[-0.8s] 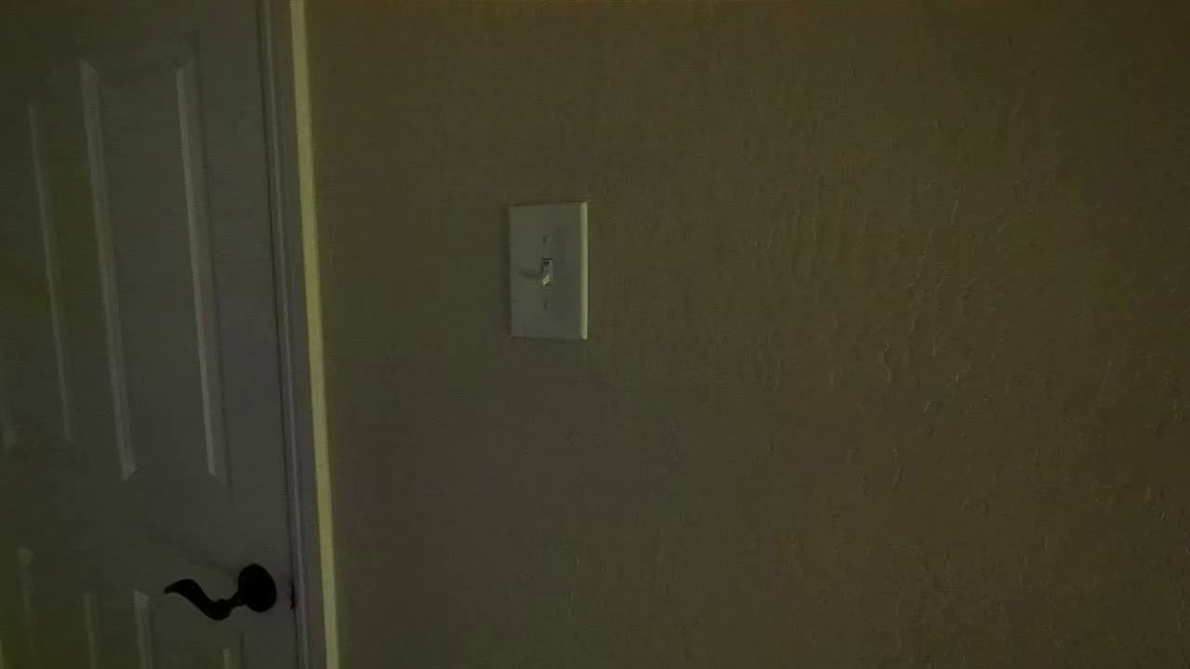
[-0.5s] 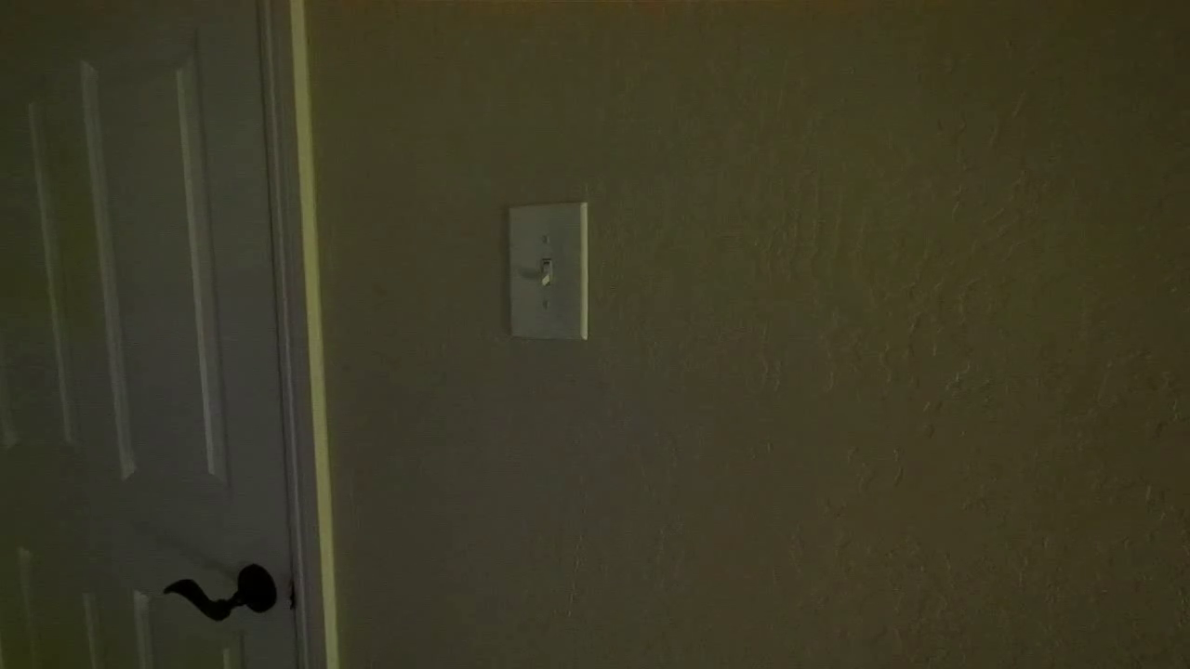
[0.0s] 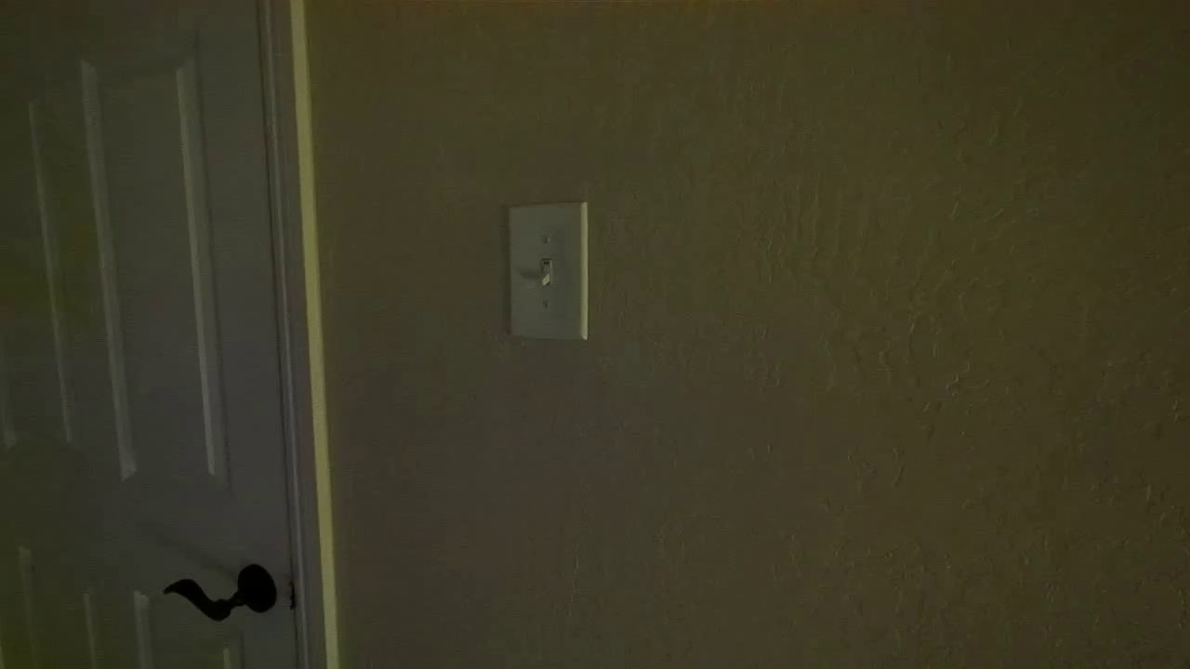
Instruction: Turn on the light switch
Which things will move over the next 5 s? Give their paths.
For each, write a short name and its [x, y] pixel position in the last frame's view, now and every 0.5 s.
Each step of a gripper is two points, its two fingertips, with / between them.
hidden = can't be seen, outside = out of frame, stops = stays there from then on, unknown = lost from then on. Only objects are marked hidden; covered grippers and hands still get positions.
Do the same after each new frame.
black robot gripper: outside outside [82, 279]/[130, 288] [140, 294]/[195, 304] [219, 314]/[284, 327] [298, 334]/[373, 349] [401, 334]/[452, 342] [478, 324]/[505, 326] [519, 310]/[530, 309] [532, 301]/[539, 299] [530, 293]/[539, 291]

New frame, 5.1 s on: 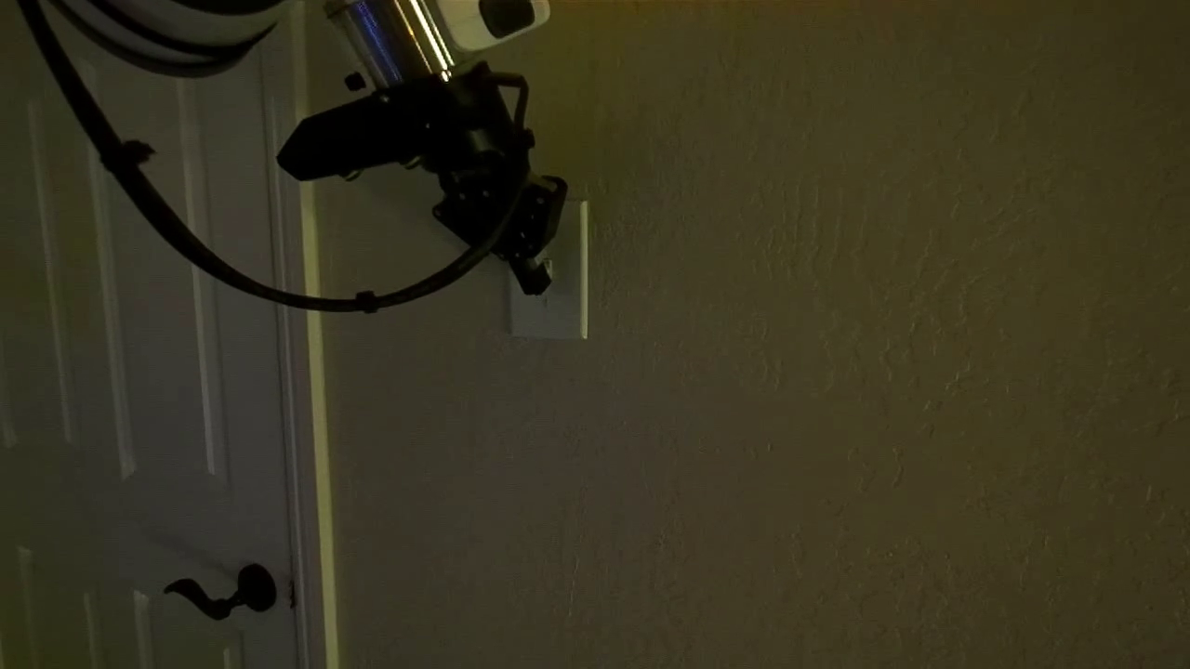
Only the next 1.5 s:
black robot gripper: [530, 292]/[539, 290] [477, 318]/[487, 316] [424, 344]/[434, 343] [381, 364]/[392, 364]

